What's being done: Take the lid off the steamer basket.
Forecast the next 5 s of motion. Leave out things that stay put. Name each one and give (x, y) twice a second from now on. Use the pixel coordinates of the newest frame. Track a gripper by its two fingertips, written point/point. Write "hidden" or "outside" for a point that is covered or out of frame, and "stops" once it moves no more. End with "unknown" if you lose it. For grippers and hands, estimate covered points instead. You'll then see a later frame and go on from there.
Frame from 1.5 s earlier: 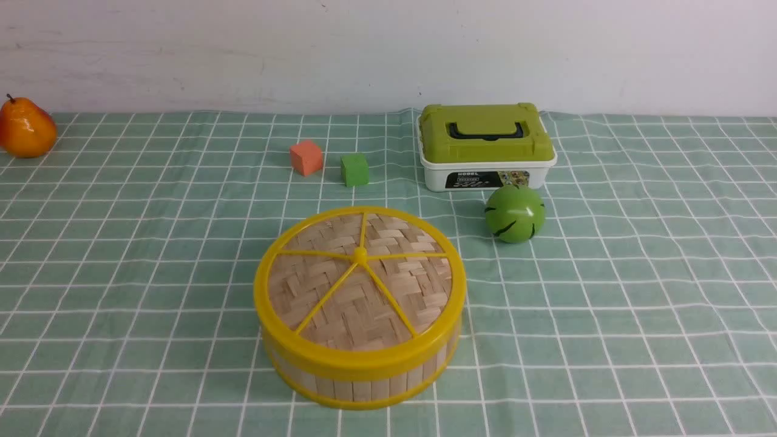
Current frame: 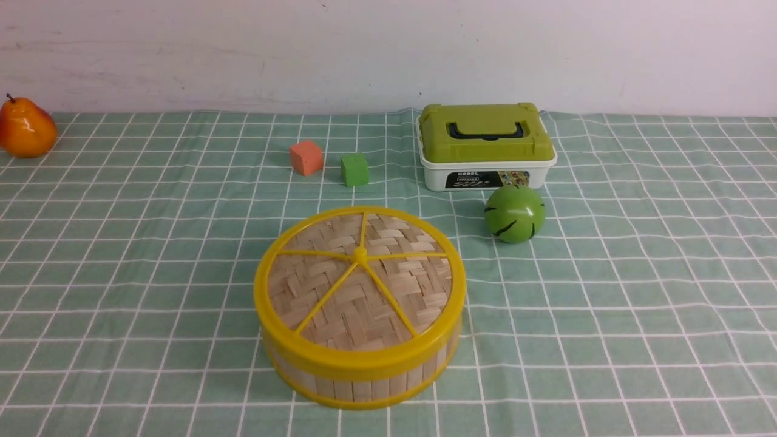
yellow-rimmed woven steamer lid: (361, 290) (361, 290) (361, 290) (361, 290) (361, 290) (361, 290) (361, 290) (361, 290) (436, 293) (561, 299) (615, 310)
robot's right gripper: outside outside outside outside outside (526, 204)/(529, 201) (354, 246)/(385, 219) (346, 263)/(365, 248) (352, 188)/(360, 183) (636, 195)/(645, 191) (602, 282)/(611, 280)

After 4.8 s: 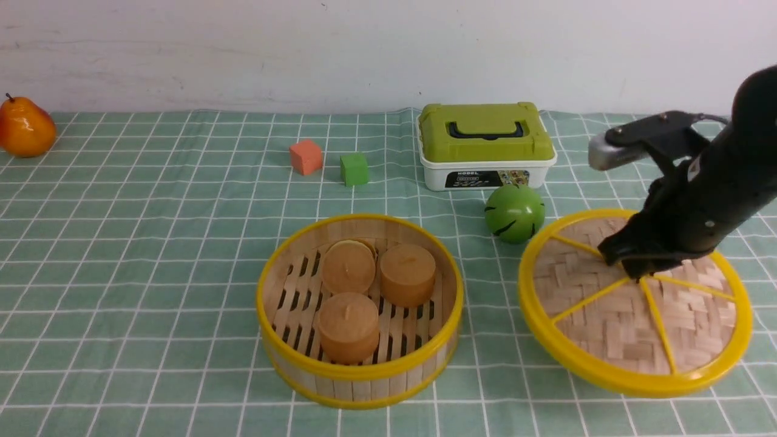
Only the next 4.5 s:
yellow-rimmed woven steamer lid: (636, 302) (605, 320) (596, 330) stops
robot's right gripper: (631, 267)/(640, 264) (583, 300)/(606, 294) (708, 192)/(729, 186) outside outside outside outside stops

